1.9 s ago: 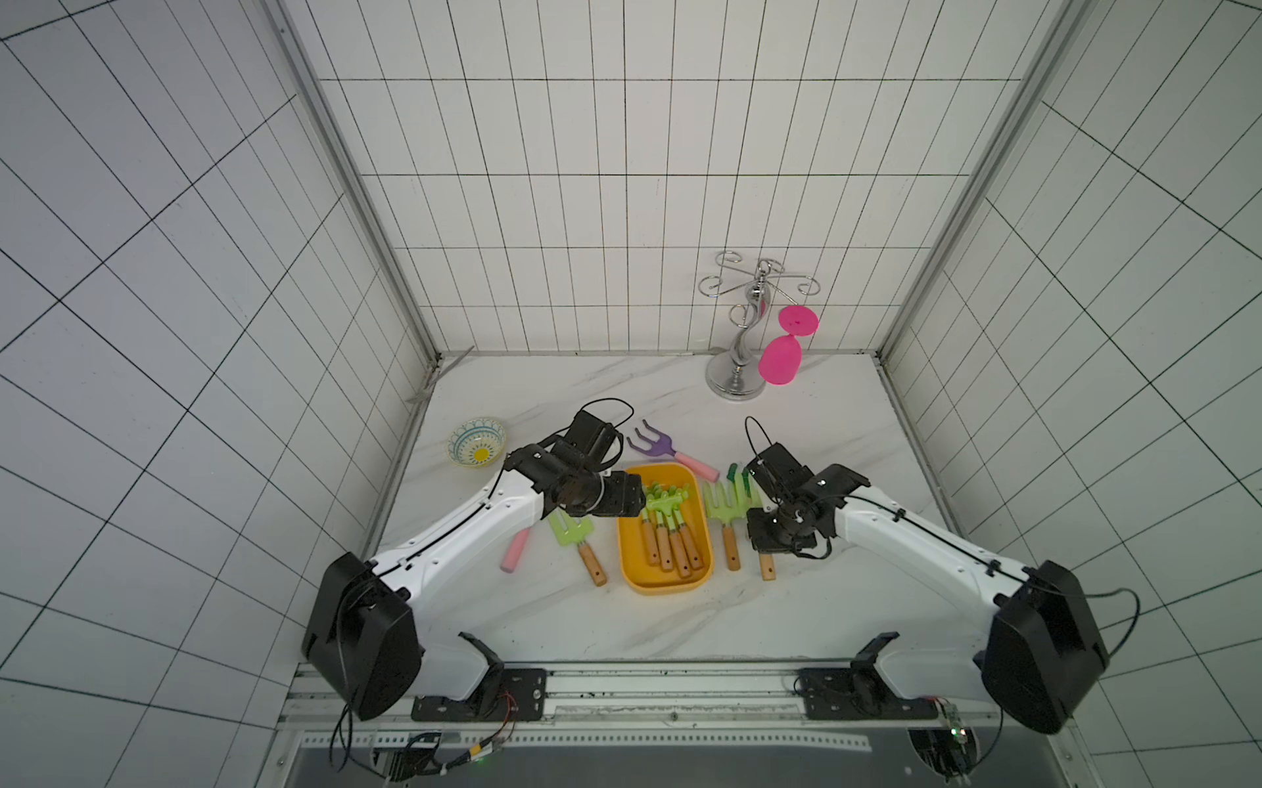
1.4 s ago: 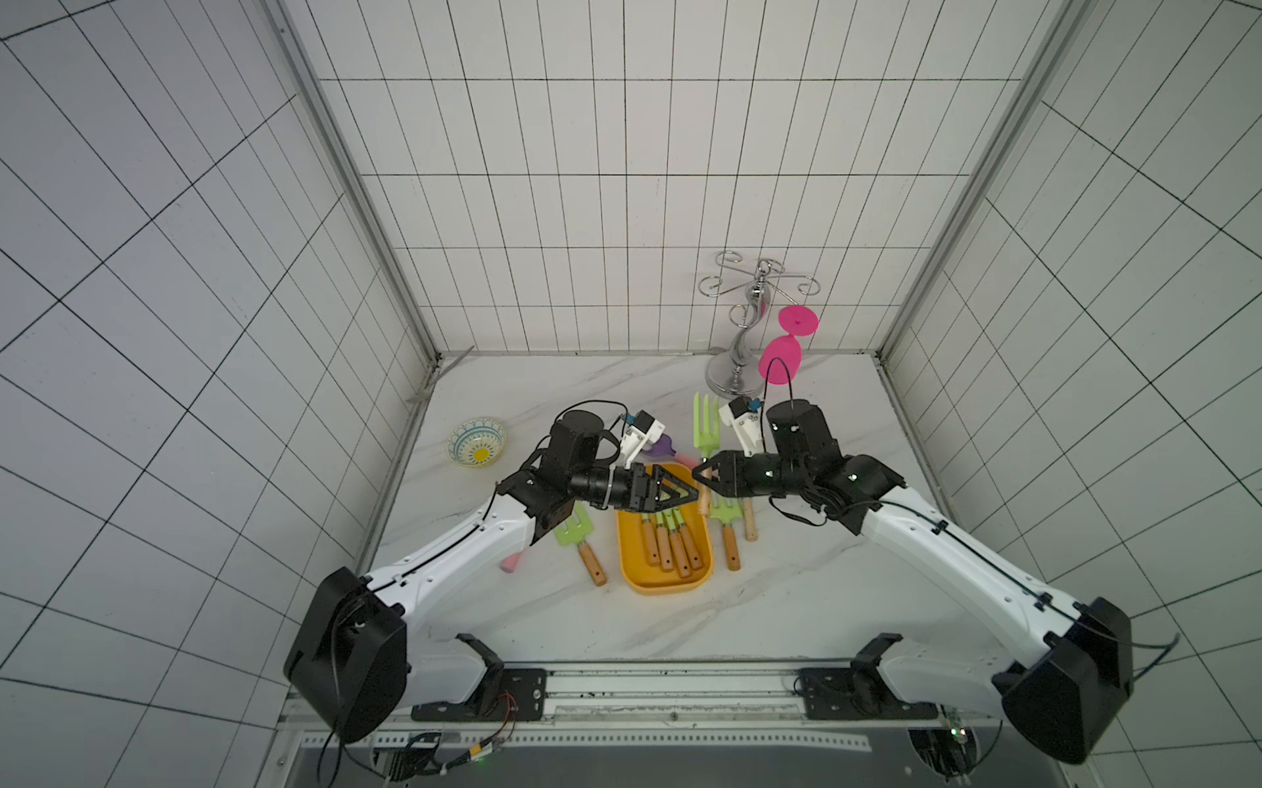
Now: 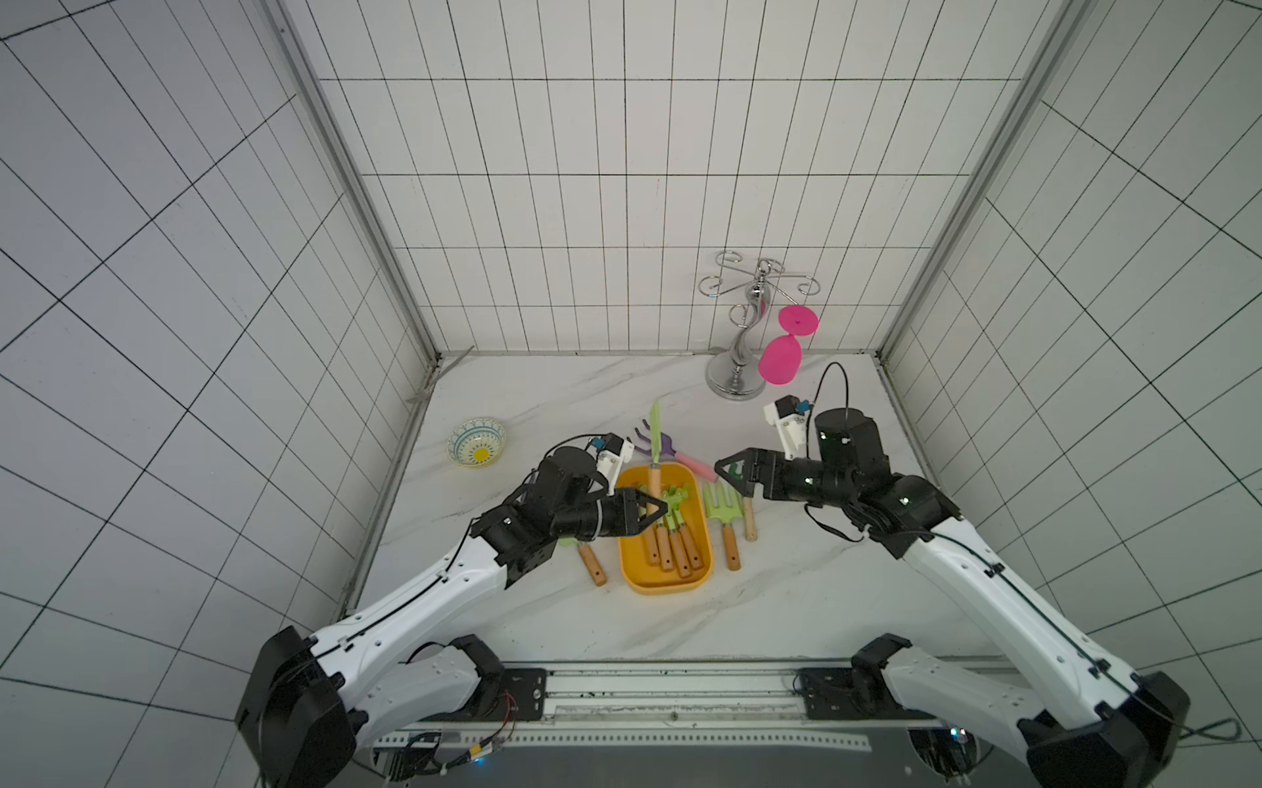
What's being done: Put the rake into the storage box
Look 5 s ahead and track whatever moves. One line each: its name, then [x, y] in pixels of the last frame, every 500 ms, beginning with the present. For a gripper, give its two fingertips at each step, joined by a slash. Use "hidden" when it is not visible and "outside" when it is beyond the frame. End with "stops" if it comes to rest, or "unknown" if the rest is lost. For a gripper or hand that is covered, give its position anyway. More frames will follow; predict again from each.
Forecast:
light green wooden-handled fork: [655, 459] [647, 504] [640, 512] [639, 533] stops
light green wooden-handled fork: [580, 544] [580, 544] [580, 544] [580, 544] [580, 544] [581, 544] [585, 544] [587, 544] [603, 509] [661, 508] [649, 526]
robot's left gripper: [658, 509]/[666, 508] [644, 545]/[655, 544] [641, 553]/[652, 551] [630, 567]/[651, 562] [603, 520]/[635, 509] [564, 564]/[591, 545] [581, 567]/[601, 554] [584, 564]/[595, 559] [595, 530]/[606, 527] [654, 530]/[666, 529] [639, 550]/[650, 549]
robot's right gripper: [716, 466]/[747, 470] [758, 503]/[801, 506] [757, 514]/[799, 513] [756, 517]/[797, 516] stops

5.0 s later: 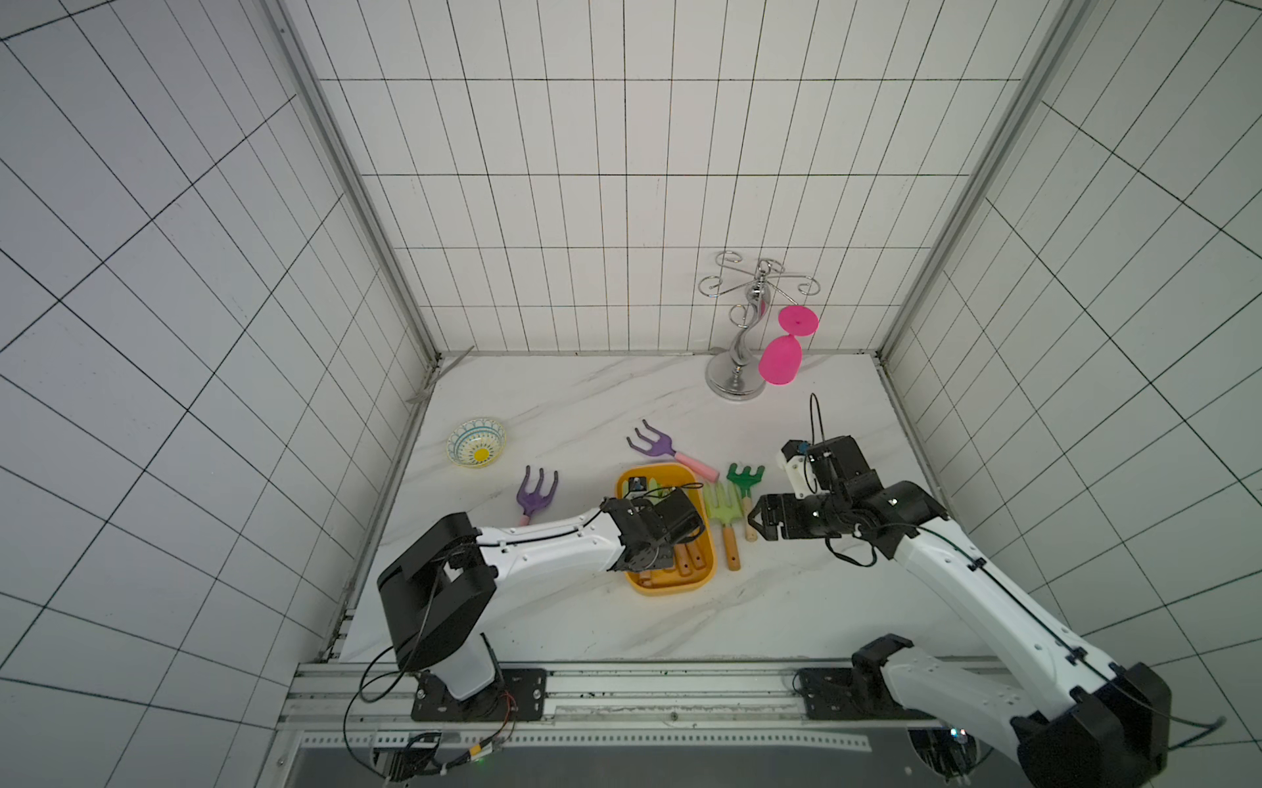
light green wooden-handled fork: [726, 524] [726, 524] [726, 524] [726, 524] [726, 524] [727, 524] [730, 511] [733, 488] [699, 457] [685, 441] [681, 441]
robot's left gripper: [639, 550]/[650, 549] [630, 552]/[653, 548] [615, 510]/[646, 506] [568, 507]/[600, 503] [570, 512]/[601, 509] [568, 516]/[599, 513] [567, 517]/[598, 515] [624, 498]/[655, 498] [674, 504]/[689, 507] [684, 489]/[691, 494] [690, 484]/[692, 485]
robot's right gripper: [749, 520]/[788, 518] [750, 520]/[790, 519] [746, 539]/[778, 536] [729, 540]/[757, 536] [718, 536]/[741, 533] [720, 538]/[737, 536] [728, 535]/[740, 534] [729, 502]/[741, 502] [686, 463]/[691, 463] [678, 454]/[681, 455] [674, 455]/[676, 455]

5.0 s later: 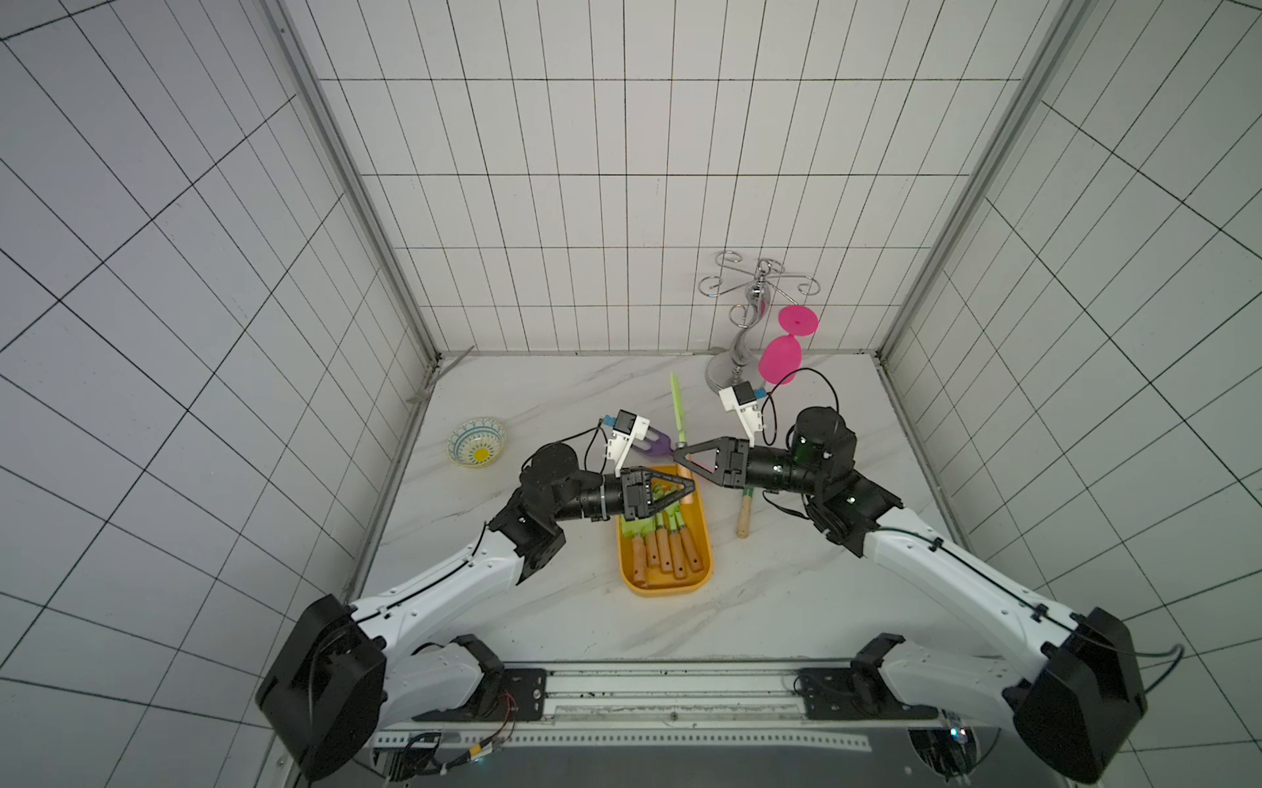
light green wooden-handled fork: [682, 439] [670, 466] [658, 512] [654, 523] [649, 533] stops
dark green wooden-handled rake: [747, 498] [747, 498] [747, 498] [747, 498] [747, 498] [747, 498] [748, 498] [751, 498] [753, 498] [747, 483] [734, 475]
robot's left gripper: [690, 484]/[693, 485] [670, 508]/[676, 507] [647, 557]/[658, 556] [643, 559]/[654, 556] [636, 572]/[652, 568] [627, 548]/[655, 543] [589, 501]/[619, 500] [580, 497]/[613, 497] [580, 503]/[613, 503] [603, 512]/[634, 514] [680, 506]/[704, 510]
robot's right gripper: [674, 455]/[676, 456] [716, 452]/[742, 455] [769, 475]/[808, 482] [764, 495]/[803, 499] [761, 502]/[799, 503] [756, 510]/[792, 515] [744, 502]/[778, 507] [738, 505]/[764, 508] [748, 503]/[756, 503] [743, 485]/[752, 485] [728, 476]/[737, 477]

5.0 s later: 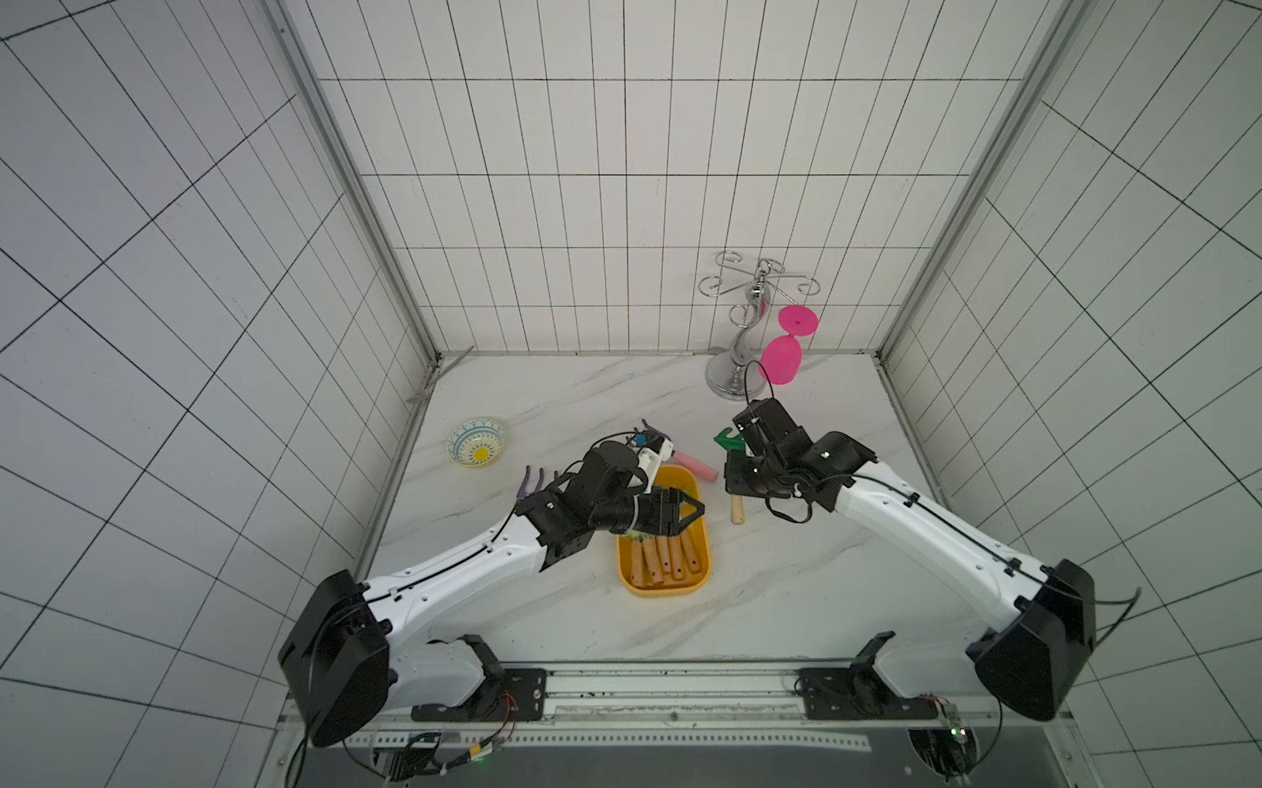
dark green wooden-handled rake: [734, 475] [718, 479] [712, 484] [690, 504] [689, 520] stops
robot's left gripper: [680, 506]/[704, 510] [711, 517]/[734, 524] [716, 519]/[726, 521] [684, 550]/[692, 551] [683, 566]/[690, 566] [693, 562]/[701, 560] [681, 556]/[688, 554] [693, 550]/[706, 546] [677, 549]/[701, 546] [549, 492]/[586, 485] [505, 527]/[539, 517]
robot's right gripper: [728, 476]/[737, 477] [712, 482]/[721, 483] [709, 484]/[718, 486] [703, 492]/[740, 493] [726, 502]/[765, 498] [728, 510]/[766, 506] [720, 519]/[755, 514] [717, 520]/[753, 515] [728, 510]/[764, 507] [703, 513]/[736, 509] [701, 514]/[733, 507]

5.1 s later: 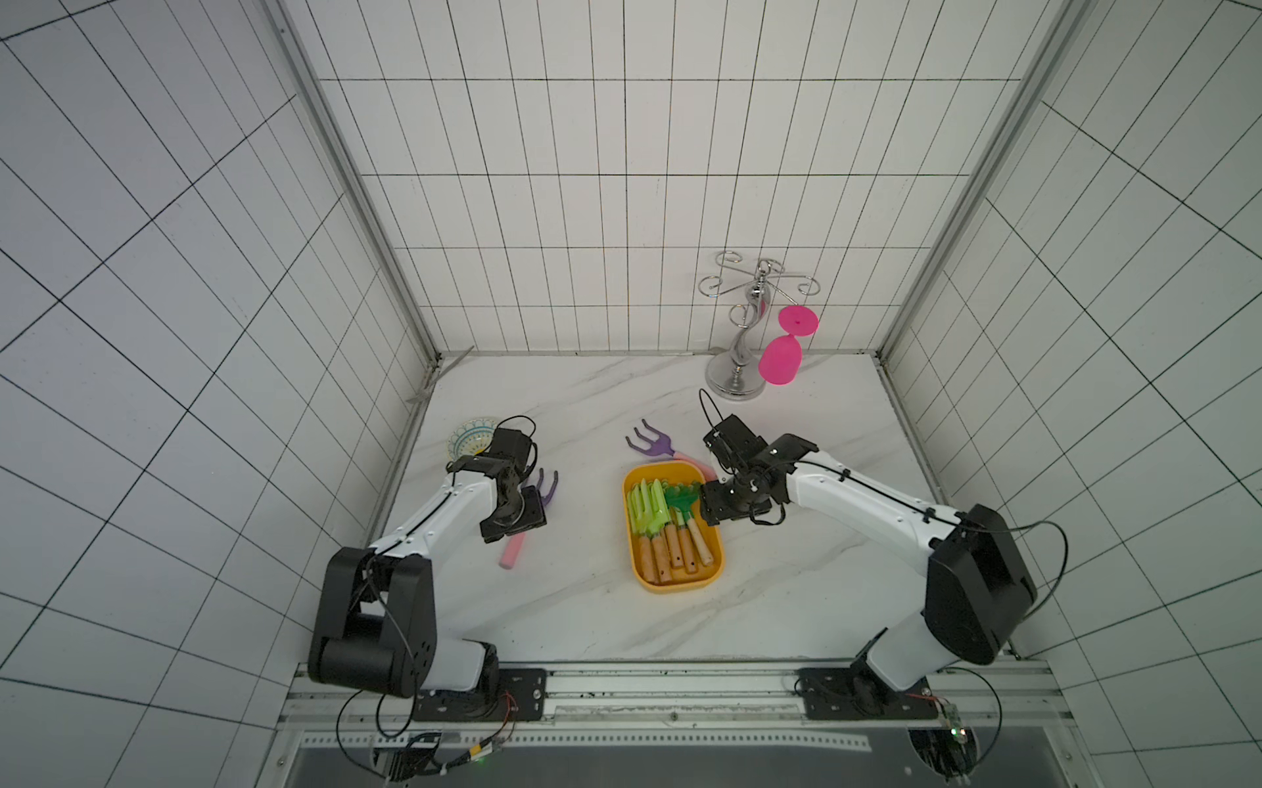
yellow storage box: [674, 526] [674, 526] [674, 526] [674, 526] [674, 526] [674, 526] [674, 526] [674, 526] [643, 530] stops
light green wooden-handled fork: [647, 538] [647, 538] [647, 538] [647, 538] [647, 538] [647, 538] [647, 538] [647, 538] [617, 546] stops
light green wooden-handled fork: [645, 534] [645, 534] [645, 534] [645, 534] [645, 534] [645, 534] [645, 534] [645, 534] [615, 542] stops
light green wooden-handled fork: [659, 530] [659, 530] [659, 530] [659, 530] [659, 530] [659, 530] [659, 530] [659, 530] [629, 536] stops
dark green wooden-handled rake: [692, 522] [692, 522] [692, 522] [692, 522] [692, 522] [692, 522] [692, 522] [692, 522] [663, 520] stops
purple rake with pink handle: [527, 516] [529, 516] [539, 506] [615, 478] [694, 506] [690, 512] [685, 522] [682, 528] [653, 524] stops
robot's left gripper: [506, 533]/[538, 522] [515, 545]/[534, 539] [528, 537]/[538, 535] [615, 500]/[626, 498] [692, 532]/[703, 532] [685, 539]/[695, 537] [673, 537]/[703, 533] [605, 475]/[643, 466] [529, 513]/[565, 500] [522, 505]/[558, 492] [526, 502]/[562, 491]
robot's right gripper: [704, 513]/[735, 507] [708, 515]/[739, 509] [711, 515]/[742, 509] [736, 499]/[768, 500] [756, 510]/[789, 515] [758, 513]/[791, 519] [747, 516]/[778, 521] [710, 507]/[740, 506] [672, 491]/[700, 484] [689, 472]/[715, 458] [697, 477]/[707, 471]

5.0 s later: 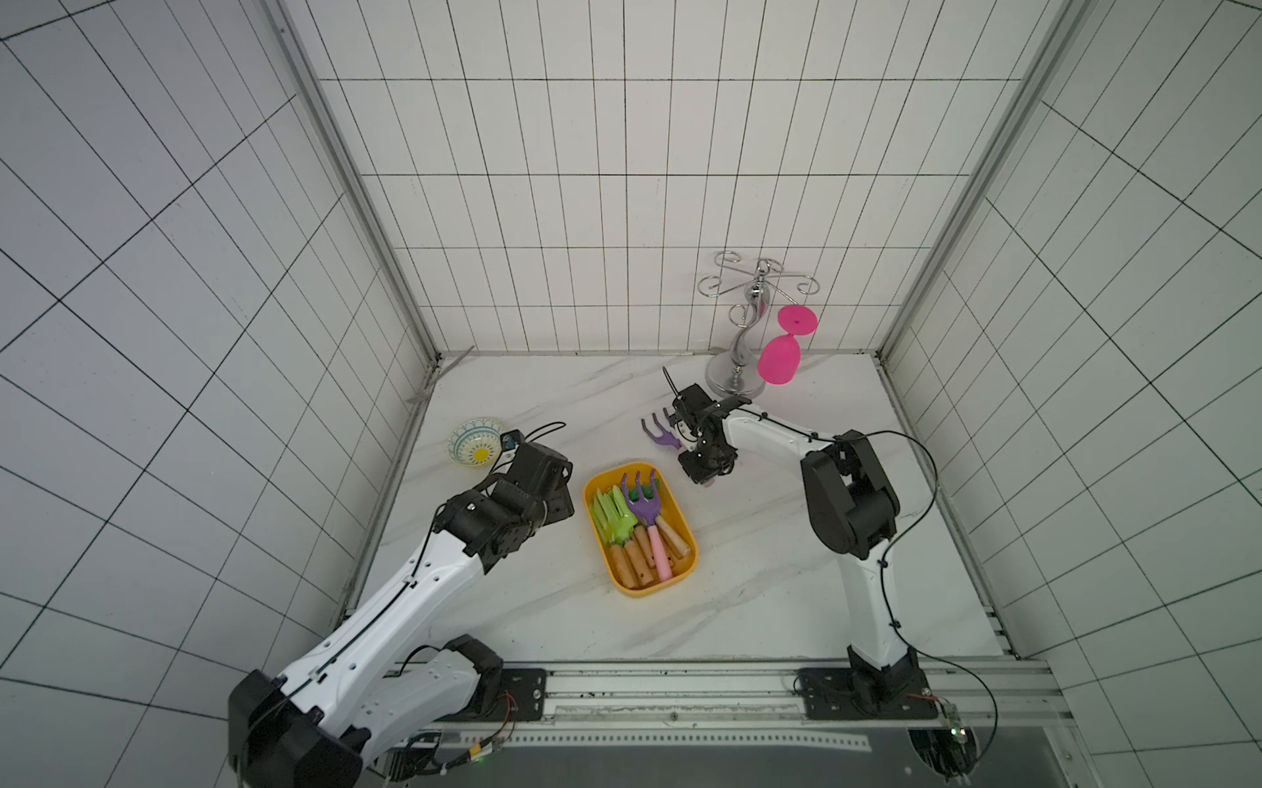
purple rake with pink handle: [680, 449] [696, 429] [671, 441] [654, 454] [649, 457] [640, 482] [637, 516] [641, 528] stops
robot's left gripper: [526, 502]/[562, 491] [566, 490]/[600, 481] [631, 470]/[662, 465] [641, 476]/[669, 471] [657, 471]/[665, 470] [645, 497]/[651, 496] [636, 534]/[643, 532] [633, 542]/[655, 536] [616, 537]/[645, 531] [551, 502]/[585, 491] [512, 538]/[546, 518]
robot's right gripper: [697, 477]/[707, 471] [712, 463]/[723, 458] [684, 484]/[695, 479] [667, 498]/[678, 494] [660, 506]/[671, 501] [658, 507]/[683, 496] [679, 519]/[708, 505] [685, 525]/[713, 510] [686, 522]/[713, 508] [645, 504]/[668, 491] [626, 506]/[640, 496]

